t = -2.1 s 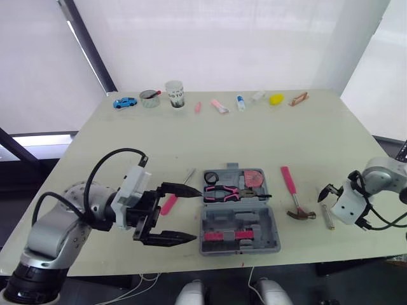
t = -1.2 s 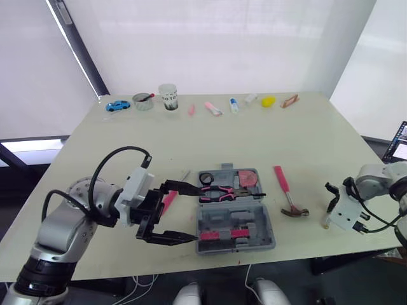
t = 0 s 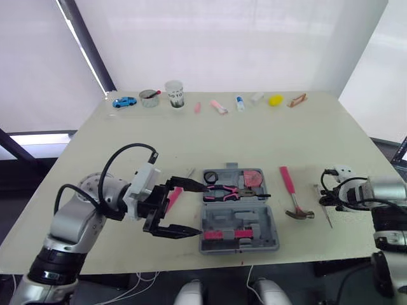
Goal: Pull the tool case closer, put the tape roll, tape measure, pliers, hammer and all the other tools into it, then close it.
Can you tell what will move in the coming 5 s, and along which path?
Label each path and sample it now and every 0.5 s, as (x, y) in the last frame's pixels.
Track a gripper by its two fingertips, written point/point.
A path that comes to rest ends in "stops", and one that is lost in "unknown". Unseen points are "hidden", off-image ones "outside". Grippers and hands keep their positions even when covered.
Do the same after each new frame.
clear voltage tester screwdriver: (323, 205) (325, 205) (326, 204) (325, 203) (323, 201) (323, 192) (276, 191) (239, 205) (232, 211) (228, 212) (228, 212)
left gripper: (211, 190)/(203, 233) (208, 193)/(202, 235) (207, 191)/(200, 233) (207, 189)/(201, 231) (208, 188)/(201, 230) (200, 179)/(196, 217) (179, 181)/(177, 216) (165, 191)/(162, 226) (163, 188)/(161, 222) stops
right gripper: (319, 203)/(323, 198) (319, 199)/(324, 196) (317, 201)/(328, 198) (317, 203)/(326, 201) (318, 200)/(324, 198) (317, 193)/(323, 189) (273, 194)/(277, 188) (237, 209)/(240, 201) (230, 214)/(233, 208) stops

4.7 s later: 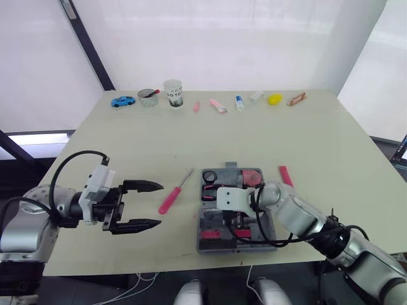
left gripper: (164, 187)/(162, 221) (165, 188)/(163, 221) (165, 187)/(163, 220) (163, 187)/(162, 220) (155, 188)/(160, 216) (134, 199)/(149, 216) (106, 223)/(128, 234) (123, 206)/(143, 220) (169, 184)/(180, 208) (203, 177)/(204, 211) (215, 175)/(213, 212)
right gripper: (226, 216)/(229, 209) (229, 215)/(231, 209) (229, 214)/(231, 209) (225, 213)/(227, 209) (250, 202)/(252, 199) (309, 202)/(320, 198) (347, 234)/(373, 230) (336, 220)/(362, 214) (310, 201)/(334, 195) (288, 200)/(311, 195) (289, 198)/(299, 196)

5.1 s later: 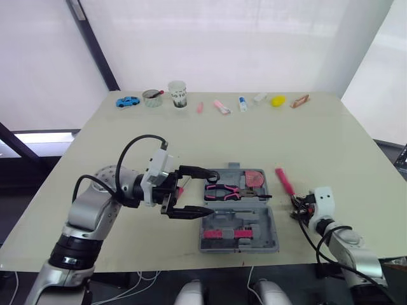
pink-handled claw hammer: (293, 195) (294, 195) (293, 193) (276, 202) (254, 213) (236, 222) stops
left gripper: (216, 175)/(214, 212) (217, 175)/(215, 212) (207, 174)/(204, 211) (192, 181)/(189, 217) (176, 190)/(173, 226) (163, 197)/(160, 233) (165, 195)/(162, 231) (168, 194)/(165, 230) (167, 194)/(166, 229) (155, 195)/(162, 223) (125, 204)/(142, 221)
right gripper: (291, 198)/(297, 196) (292, 198)/(298, 196) (293, 198)/(298, 194) (278, 205)/(281, 200) (257, 215)/(260, 209) (241, 224)/(243, 217) (238, 224)/(241, 216) (229, 219)/(231, 215) (234, 215)/(236, 210) (268, 192)/(273, 187) (316, 217)/(333, 210)

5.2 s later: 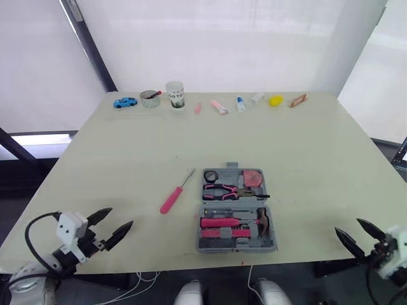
pink-handled screwdriver: (177, 193) (178, 193) (178, 192) (179, 192) (179, 191) (177, 192) (173, 187) (200, 214) (223, 230) (231, 241) (237, 244)
left gripper: (113, 208)/(134, 220) (139, 197)/(159, 209) (161, 188)/(180, 198) (172, 186)/(190, 191) (175, 187)/(189, 189) (178, 186)/(184, 187) (176, 180)/(181, 185) (204, 208)/(206, 217) (226, 225)/(228, 235) (233, 235)/(235, 246) (238, 239)/(240, 250)
right gripper: (335, 227)/(357, 219) (315, 216)/(333, 200) (294, 208)/(307, 186) (278, 210)/(288, 182) (276, 217)/(285, 186) (277, 220)/(284, 189) (276, 220)/(283, 187) (289, 228)/(294, 196) (299, 239)/(303, 206) (303, 249)/(306, 214) (305, 252)/(307, 217)

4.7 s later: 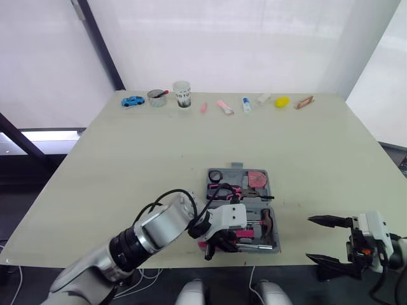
left gripper: (237, 240)/(238, 251) (240, 239)/(242, 249) (242, 236)/(244, 249) (244, 226)/(245, 244) (244, 222)/(244, 236) (243, 235)/(243, 240) (242, 238)/(241, 243) (240, 241)/(240, 246) (203, 200)/(204, 204) (130, 226)/(146, 238) (138, 210)/(155, 226)
right gripper: (305, 254)/(307, 219) (305, 251)/(308, 216) (305, 250)/(308, 215) (304, 248)/(307, 214) (302, 246)/(305, 212) (300, 244)/(304, 210) (300, 241)/(304, 209) (299, 238)/(305, 207) (308, 229)/(320, 206) (339, 239)/(359, 223) (328, 228)/(346, 212)

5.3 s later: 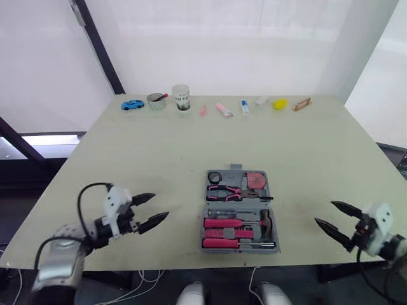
pink-handled claw hammer: (239, 223) (240, 223) (239, 223) (237, 223) (237, 225) (237, 228) (238, 232) stops
pink-handled screwdriver: (238, 244) (238, 244) (238, 244) (237, 244) (236, 246) (237, 250) (238, 255) stops
left gripper: (156, 194)/(170, 212) (180, 203)/(183, 209) (192, 205)/(192, 207) (201, 204)/(201, 206) (207, 205)/(206, 207) (207, 209)/(204, 211) (207, 212)/(203, 215) (201, 214)/(200, 217) (209, 225)/(208, 228) (217, 236)/(216, 240) (222, 243)/(221, 247)
right gripper: (314, 218)/(330, 201) (290, 205)/(294, 200) (278, 204)/(280, 201) (269, 205)/(271, 203) (264, 206)/(266, 204) (264, 208)/(266, 206) (265, 212)/(268, 209) (277, 208)/(279, 205) (266, 200)/(268, 197) (256, 192)/(258, 190) (250, 187)/(251, 185)

